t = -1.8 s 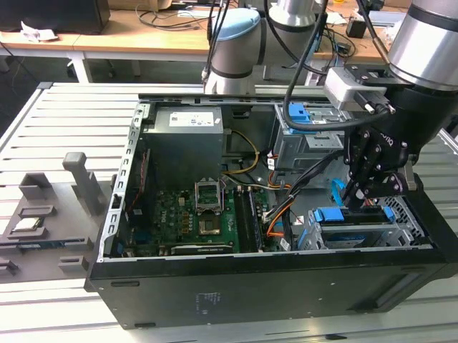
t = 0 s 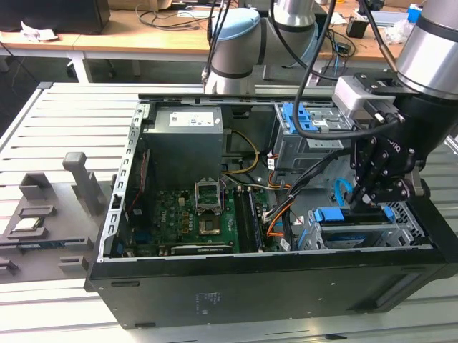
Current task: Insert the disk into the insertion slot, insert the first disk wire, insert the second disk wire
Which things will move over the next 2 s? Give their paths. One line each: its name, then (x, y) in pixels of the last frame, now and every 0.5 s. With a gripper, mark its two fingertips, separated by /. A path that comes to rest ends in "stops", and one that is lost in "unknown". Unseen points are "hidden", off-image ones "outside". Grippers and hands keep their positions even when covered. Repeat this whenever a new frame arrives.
black robot gripper: (356, 207)/(360, 212) (357, 204)/(361, 209) (359, 197)/(364, 202) (364, 184)/(368, 189) (366, 177)/(371, 182)

